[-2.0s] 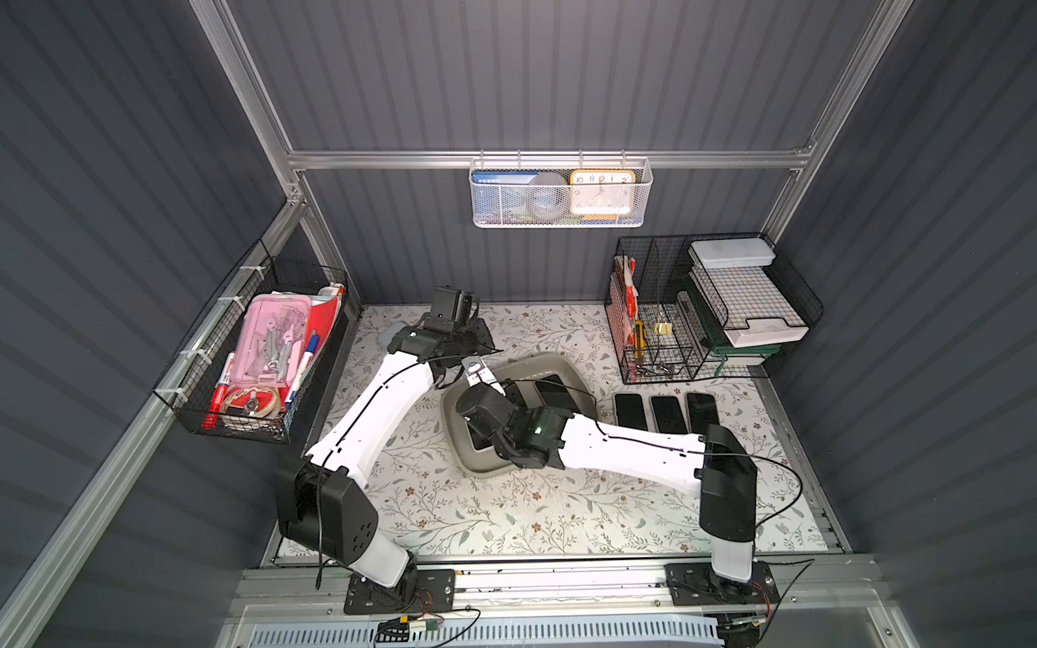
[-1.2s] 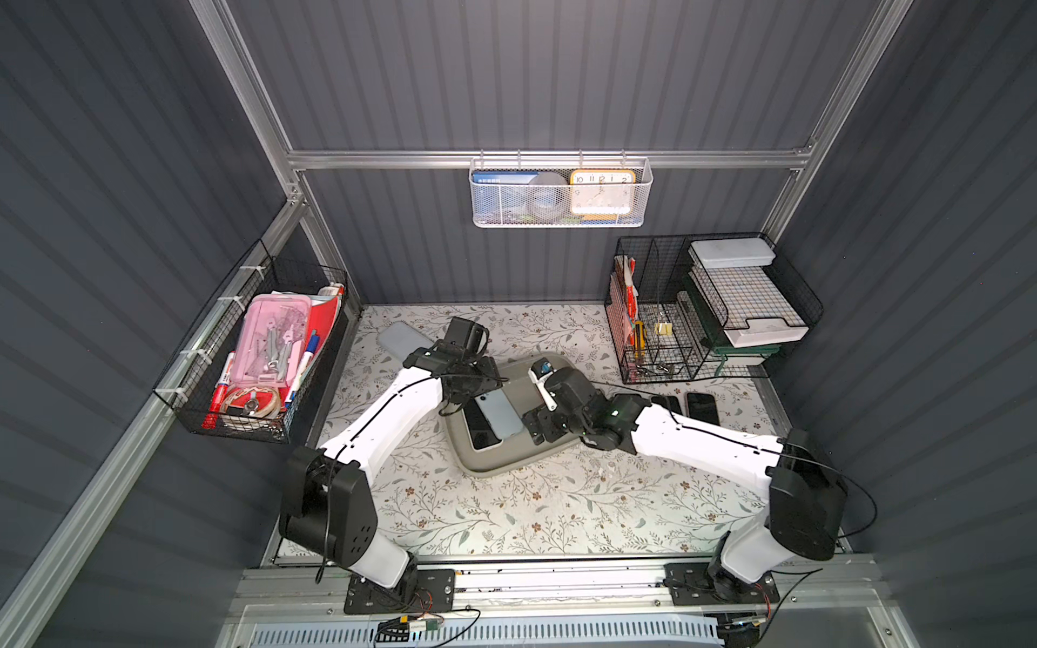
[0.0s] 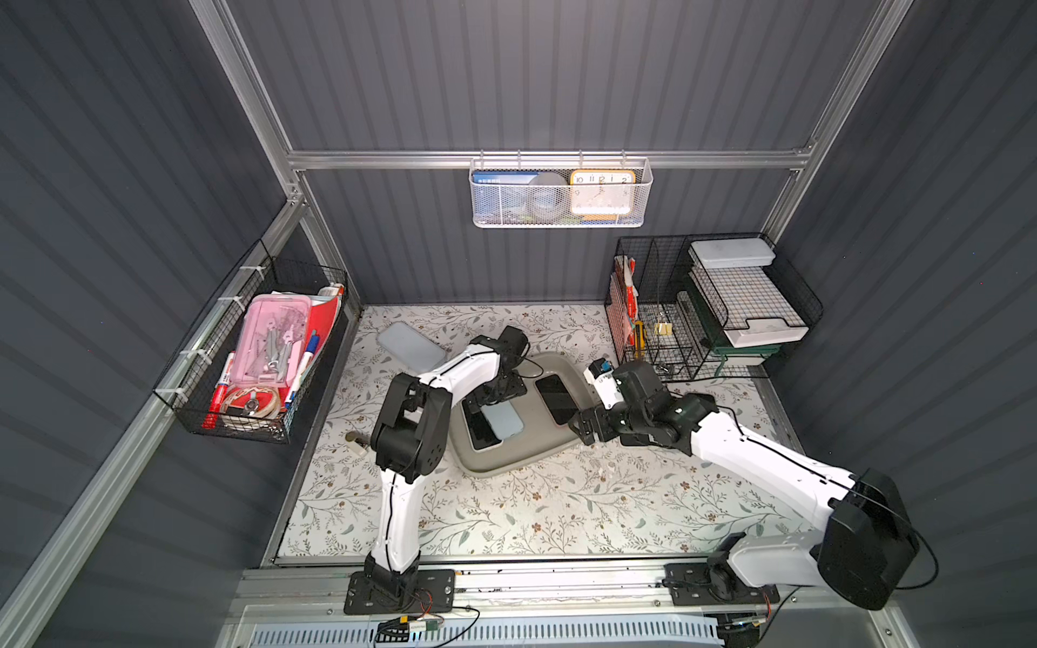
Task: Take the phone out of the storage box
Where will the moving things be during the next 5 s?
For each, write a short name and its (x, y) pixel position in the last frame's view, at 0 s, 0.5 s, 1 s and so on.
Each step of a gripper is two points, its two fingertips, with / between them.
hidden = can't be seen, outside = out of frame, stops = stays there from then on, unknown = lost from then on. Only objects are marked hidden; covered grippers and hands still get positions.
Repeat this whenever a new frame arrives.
light blue phone: (499, 415) (499, 415) (497, 414) (496, 411) (501, 400) (502, 396) (498, 389) (495, 384) (497, 384) (502, 388) (506, 384)
robot's left gripper: (481, 407)/(514, 395) (479, 409)/(510, 399) (481, 408)/(507, 400) (480, 395)/(508, 386) (482, 386)/(512, 377) (486, 381)/(515, 372) (484, 375)/(514, 366) (476, 369)/(506, 360) (478, 369)/(508, 360) (484, 368)/(515, 360) (488, 363)/(519, 354)
robot's right gripper: (571, 425)/(602, 409) (578, 423)/(609, 410) (578, 422)/(608, 408) (552, 437)/(580, 415) (509, 441)/(540, 414) (490, 422)/(526, 399) (488, 416)/(525, 397) (482, 408)/(520, 390) (481, 409)/(519, 392) (489, 417)/(528, 399) (514, 422)/(547, 407)

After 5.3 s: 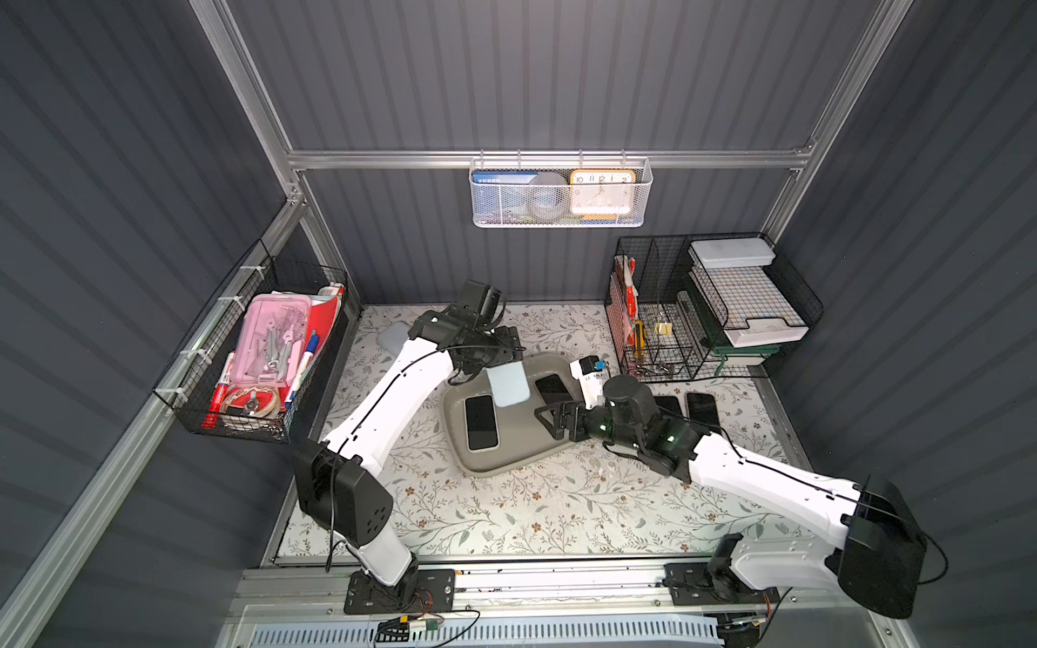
light blue phone: (507, 379) (514, 377) (520, 377) (526, 371) (528, 357) (531, 355) (533, 353) (533, 347) (534, 340) (538, 337) (550, 351)
robot's left gripper: (490, 359)/(521, 351) (500, 357)/(530, 350) (506, 358)/(536, 352) (506, 343)/(543, 331) (507, 343)/(538, 327) (510, 352)/(532, 341) (513, 348)/(526, 341) (519, 340)/(522, 338) (520, 328)/(523, 326) (525, 325)/(529, 324) (543, 344)/(545, 346)
robot's right gripper: (536, 414)/(561, 407) (525, 397)/(540, 396) (517, 388)/(520, 388) (533, 388)/(536, 387) (545, 383)/(547, 380) (544, 366)/(546, 363) (541, 362)/(543, 359) (538, 363)/(550, 353) (531, 388)/(568, 359) (557, 405)/(588, 379) (571, 397)/(588, 387)

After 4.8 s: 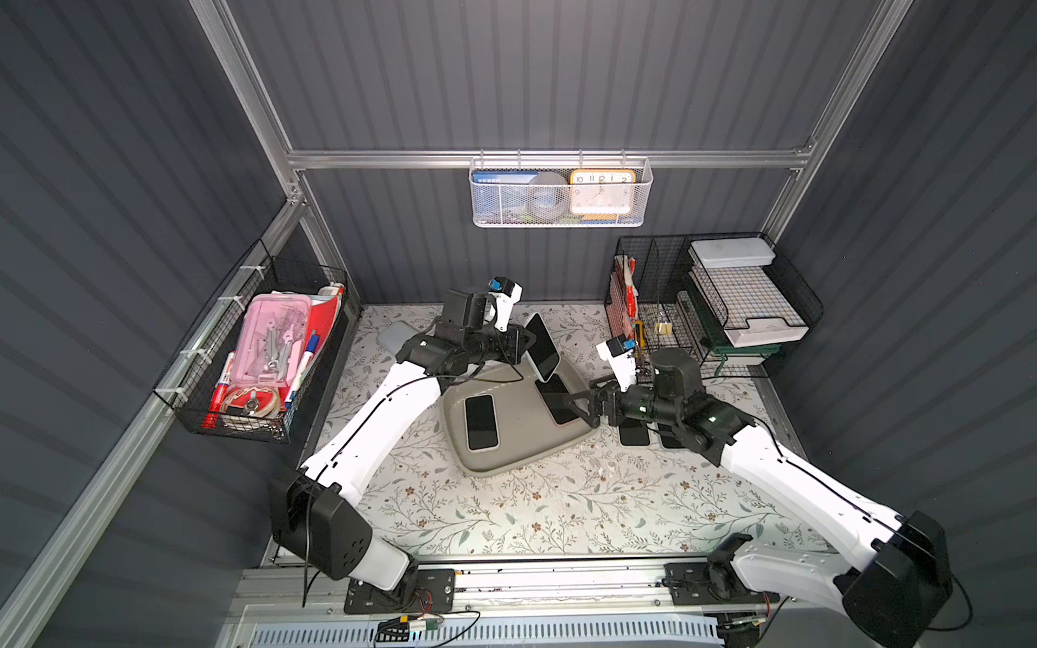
light blue phone: (541, 347) (564, 357) (570, 373) (572, 377) (572, 380) (590, 375) (644, 386) (647, 408) (644, 412) stops
robot's left gripper: (533, 338)/(536, 339) (553, 348)/(555, 351) (557, 360)/(558, 362) (560, 363)/(561, 365) (561, 358)/(562, 367) (526, 334)/(553, 349) (489, 371)/(524, 377) (486, 375)/(521, 381) (487, 376)/(523, 383) (488, 378)/(523, 384) (479, 378)/(516, 381)
robot's right gripper: (566, 401)/(589, 384) (586, 390)/(593, 386) (592, 403)/(592, 396) (589, 399)/(588, 396) (584, 399)/(584, 398) (598, 394)/(598, 394) (651, 403)/(652, 404) (652, 422)/(654, 423) (650, 419)/(652, 421) (645, 418)/(661, 428) (641, 400)/(671, 405)

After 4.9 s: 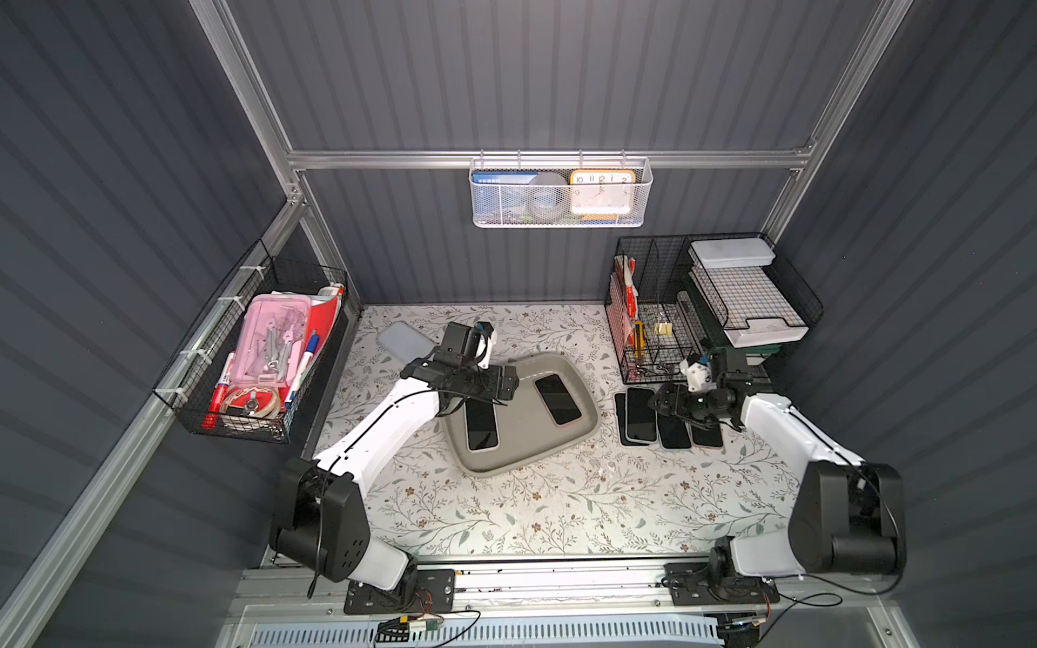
white-edged phone: (481, 423) (481, 423) (481, 423) (481, 423) (483, 418) (489, 402) (497, 379) (502, 377) (502, 377) (506, 376) (578, 386)
robot's left gripper: (482, 377)/(518, 382) (467, 396)/(505, 392) (466, 412)/(501, 403) (467, 417)/(501, 409) (471, 415)/(498, 408) (476, 378)/(505, 371) (484, 354)/(514, 348) (489, 356)/(519, 350) (490, 355)/(520, 349) stops
robot's right gripper: (648, 404)/(675, 412) (586, 387)/(621, 375) (576, 392)/(610, 378) (577, 389)/(612, 374) (574, 389)/(608, 375) (561, 412)/(590, 404) (528, 422)/(551, 416) (512, 402)/(528, 401) (499, 391)/(507, 391) (504, 388)/(507, 388) (581, 409)/(584, 410)

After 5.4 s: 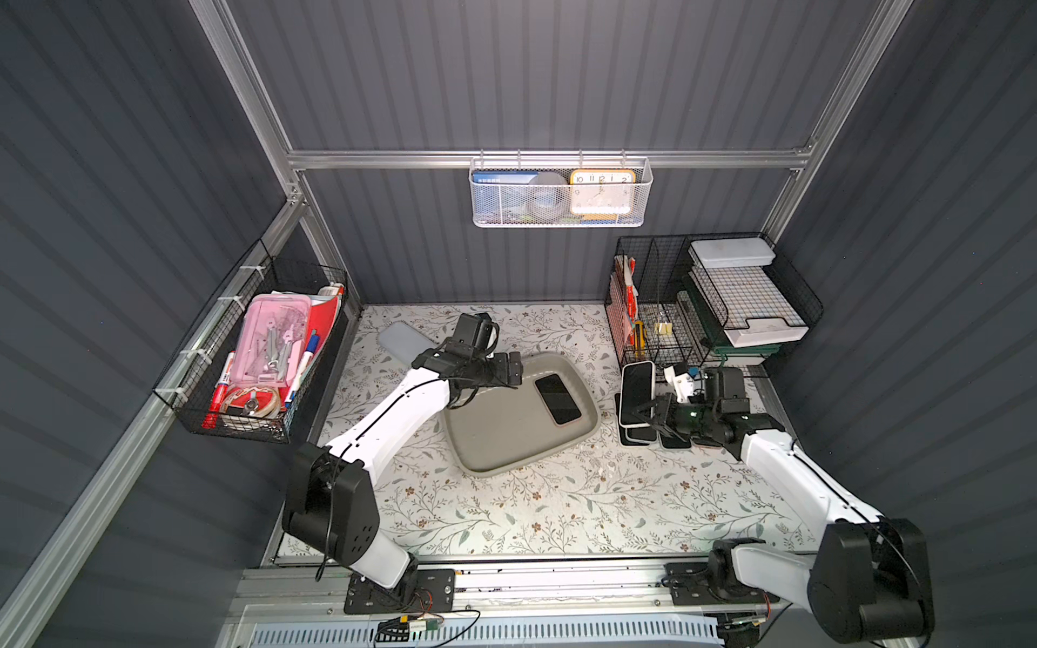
white-edged phone: (637, 394) (641, 408) stops
pink-edged phone: (557, 399) (557, 399) (557, 399) (557, 399) (557, 399) (558, 399) (556, 401) (548, 406) (544, 408) (541, 408) (533, 405)
robot's left gripper: (486, 372)/(523, 370) (491, 386)/(528, 384) (508, 388)/(544, 385) (518, 390)/(553, 387) (533, 386)/(568, 379) (539, 397)/(573, 388) (545, 398)/(578, 389) (533, 413)/(567, 404) (531, 416)/(565, 408) (534, 414)/(562, 409) (521, 395)/(551, 392)
robot's right gripper: (634, 412)/(636, 414) (638, 424)/(640, 426) (641, 421)/(648, 428) (649, 417)/(672, 433) (663, 392)/(703, 399) (660, 391)/(703, 392) (671, 392)/(716, 394) (681, 392)/(727, 397) (681, 393)/(726, 398) (677, 393)/(721, 397) (632, 396)/(666, 398)

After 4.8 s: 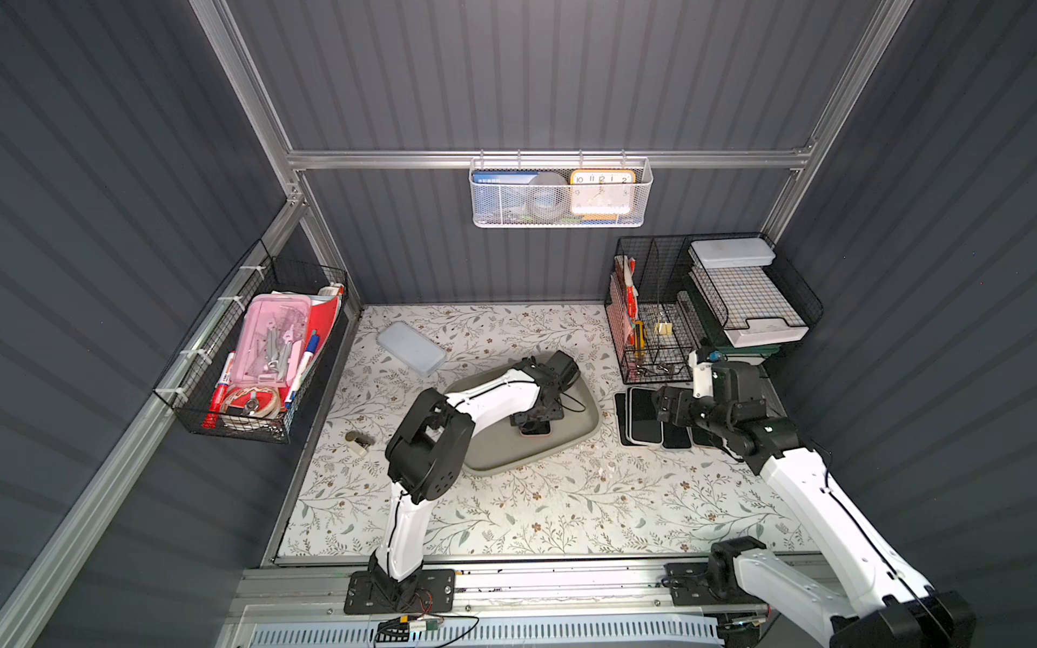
pink-edged phone: (536, 410) (528, 397) (540, 381) (544, 382) (546, 381) (569, 386) (629, 396) (689, 406) stops
robot's left gripper: (524, 414)/(552, 410) (509, 391)/(541, 393) (518, 384)/(549, 393) (524, 389)/(555, 400) (528, 385)/(558, 396) (509, 377)/(549, 385) (491, 386)/(529, 388) (499, 396)/(535, 398) (501, 390)/(538, 393) stops
robot's right gripper: (653, 397)/(691, 398) (603, 394)/(628, 399) (563, 381)/(579, 389) (548, 378)/(559, 384) (545, 377)/(547, 378) (565, 383)/(567, 384) (653, 381)/(655, 383) (701, 397)/(702, 400) (706, 402)/(706, 405) (705, 388)/(708, 408) (720, 393)/(738, 424)

